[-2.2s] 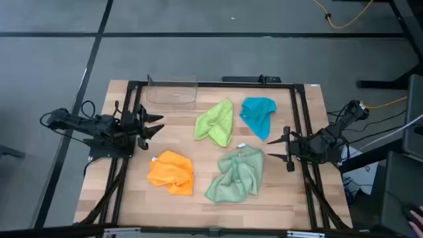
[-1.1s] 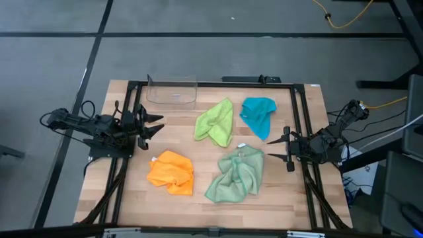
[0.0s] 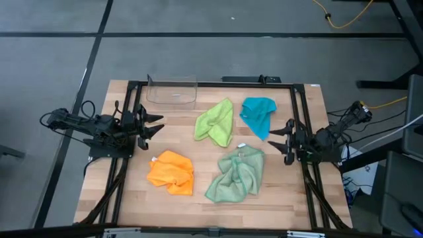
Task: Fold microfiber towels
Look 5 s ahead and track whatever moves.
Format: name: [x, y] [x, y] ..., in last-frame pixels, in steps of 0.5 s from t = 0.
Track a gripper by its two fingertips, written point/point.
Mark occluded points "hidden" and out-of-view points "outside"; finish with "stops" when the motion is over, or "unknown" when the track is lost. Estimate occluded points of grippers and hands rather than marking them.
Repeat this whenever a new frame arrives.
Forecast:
teal microfiber towel: [258, 116] [258, 116] [258, 116] [258, 116] [258, 116] [258, 116] [258, 116] [257, 116] [255, 117] [252, 118] [247, 123]
robot's right gripper: [268, 142]/[269, 132] [269, 131]/[271, 122] [259, 118]/[265, 110] [255, 120]/[262, 115] [254, 120]/[261, 116] [252, 119]/[258, 114] [253, 119]/[256, 117] [254, 120]/[257, 118] [255, 119]/[257, 118] [248, 114]/[248, 114] [247, 113]/[247, 113]

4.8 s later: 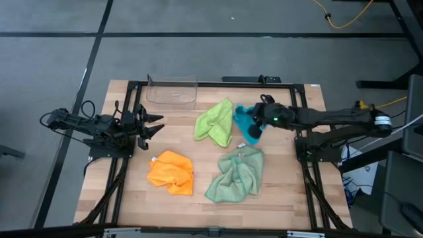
teal microfiber towel: [248, 122] [246, 125] [235, 134] [243, 134] [233, 125] [229, 123] [228, 125] [226, 125] [223, 124] [220, 123] [216, 127]
robot's left gripper: [164, 118]/[165, 125] [164, 118]/[165, 125] [164, 117]/[165, 125] [163, 118]/[165, 126] [162, 118]/[162, 126] [164, 118]/[165, 127] [167, 119]/[167, 127] [176, 112]/[179, 120] [200, 106]/[204, 114] [204, 109]/[206, 117] [206, 115]/[208, 122]
robot's right gripper: [246, 113]/[246, 113] [247, 112]/[247, 112] [247, 119]/[247, 119] [246, 117]/[246, 117] [238, 103]/[238, 103] [232, 103]/[232, 103] [232, 108]/[232, 108] [231, 103]/[231, 103] [217, 101]/[217, 101] [219, 106]/[219, 106] [220, 111]/[220, 111]

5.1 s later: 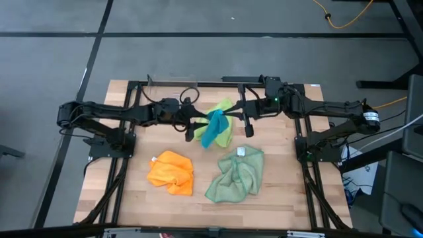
teal microfiber towel: [215, 128] [219, 135] [218, 141] [220, 145] [219, 143] [220, 143] [219, 133] [218, 108] [217, 95] [219, 105] [221, 114]
robot's left gripper: [207, 117]/[208, 125] [208, 120]/[210, 127] [210, 125]/[210, 133] [209, 130]/[209, 137] [211, 126]/[211, 133] [211, 131]/[211, 132] [206, 121]/[206, 121] [207, 96]/[207, 96] [207, 69]/[207, 69] [205, 99]/[205, 99] [209, 126]/[209, 126]
robot's right gripper: [220, 114]/[220, 114] [221, 118]/[221, 118] [225, 129]/[225, 129] [225, 129]/[225, 129] [225, 129]/[225, 129] [224, 127]/[224, 127] [224, 115]/[224, 115] [229, 87]/[229, 87] [234, 64]/[234, 64] [229, 96]/[229, 96] [231, 124]/[231, 124]

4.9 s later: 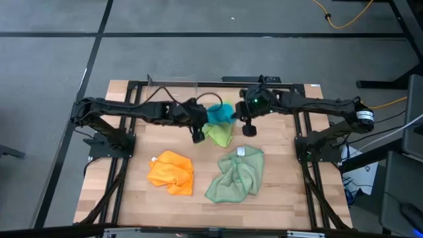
teal microfiber towel: [220, 114] [225, 115] [231, 116] [233, 112] [235, 102] [237, 93] [249, 106] [249, 120] [253, 136] [254, 135] [254, 121]
robot's left gripper: [209, 123]/[209, 123] [214, 105]/[214, 105] [225, 106]/[225, 106] [221, 94]/[221, 94] [216, 83]/[216, 83] [220, 82]/[220, 82] [231, 106]/[231, 106] [239, 107]/[239, 107] [242, 107]/[242, 107] [240, 104]/[240, 104] [234, 87]/[234, 87]
robot's right gripper: [230, 120]/[230, 120] [234, 99]/[234, 98] [247, 95]/[247, 95] [251, 94]/[251, 94] [251, 82]/[251, 82] [258, 72]/[258, 72] [273, 99]/[273, 99] [282, 138]/[282, 138] [286, 149]/[286, 149] [283, 143]/[283, 143] [281, 138]/[281, 138]

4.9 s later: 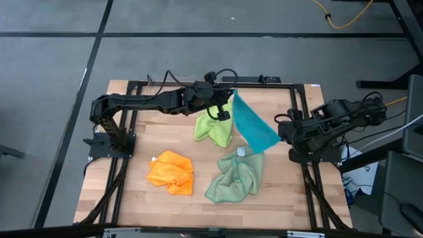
teal microfiber towel: [254, 125] [255, 106] [253, 100] [248, 116] [245, 126] [245, 123] stops
robot's left gripper: [234, 89]/[234, 89] [233, 70]/[233, 70] [233, 83]/[233, 83] [226, 114]/[226, 114] [218, 125]/[218, 125] [222, 110]/[222, 110] [226, 104]/[226, 104] [229, 101]/[229, 101] [227, 96]/[227, 100] [220, 95]/[221, 99] [206, 87]/[207, 91]
robot's right gripper: [282, 142]/[282, 142] [280, 102]/[280, 102] [281, 105]/[281, 105] [276, 134]/[276, 134] [262, 153]/[262, 153] [265, 139]/[265, 139] [273, 132]/[273, 132] [275, 128]/[275, 128] [273, 129]/[278, 125] [275, 128]/[279, 125] [265, 123]/[269, 120]

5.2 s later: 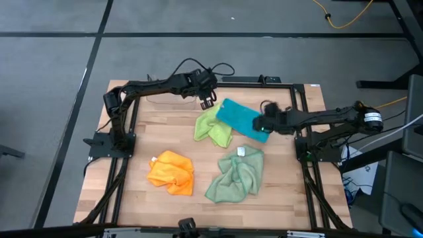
robot's left gripper: [207, 88]/[208, 91] [208, 87]/[209, 91] [210, 90]/[211, 93] [211, 89]/[212, 92] [213, 90]/[214, 93] [213, 90]/[214, 93] [213, 90]/[214, 93] [215, 94]/[216, 97] stops
robot's right gripper: [267, 113]/[272, 111] [269, 111]/[273, 111] [267, 117]/[271, 117] [273, 118]/[277, 119] [271, 118]/[276, 119] [270, 119]/[273, 119] [267, 116]/[267, 116] [268, 123]/[268, 123] [268, 120]/[269, 120] [274, 120]/[275, 120] [273, 127]/[274, 126]

